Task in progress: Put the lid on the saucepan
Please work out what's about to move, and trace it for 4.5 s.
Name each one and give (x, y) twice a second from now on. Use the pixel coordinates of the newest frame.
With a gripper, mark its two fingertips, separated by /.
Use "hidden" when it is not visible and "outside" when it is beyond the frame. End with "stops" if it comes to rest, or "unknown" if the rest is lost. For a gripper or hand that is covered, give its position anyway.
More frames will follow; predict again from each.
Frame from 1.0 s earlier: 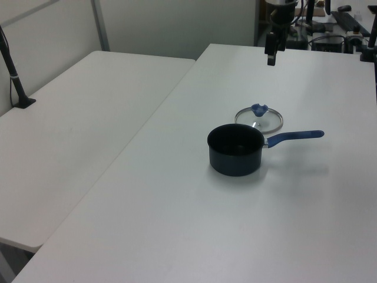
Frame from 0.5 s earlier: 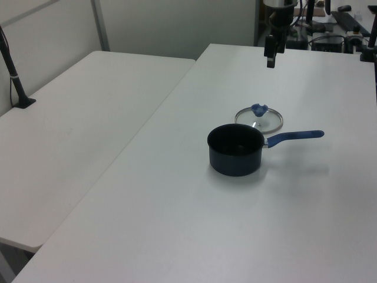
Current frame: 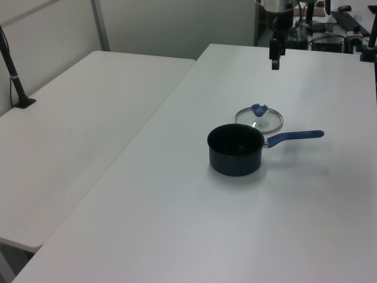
glass lid with blue knob: (259, 120) (259, 120) (259, 120) (258, 120) (255, 113) (249, 101) (239, 123) (238, 131) (236, 137) (235, 139)
gripper: (282, 57)/(276, 70) (272, 78)/(266, 91) (263, 97)/(258, 110) (262, 106)/(257, 119) (261, 107)/(258, 116) (253, 89)/(249, 98) (243, 111)/(239, 121) (242, 119)/(238, 130) (238, 124)/(233, 135) (243, 98)/(234, 113)

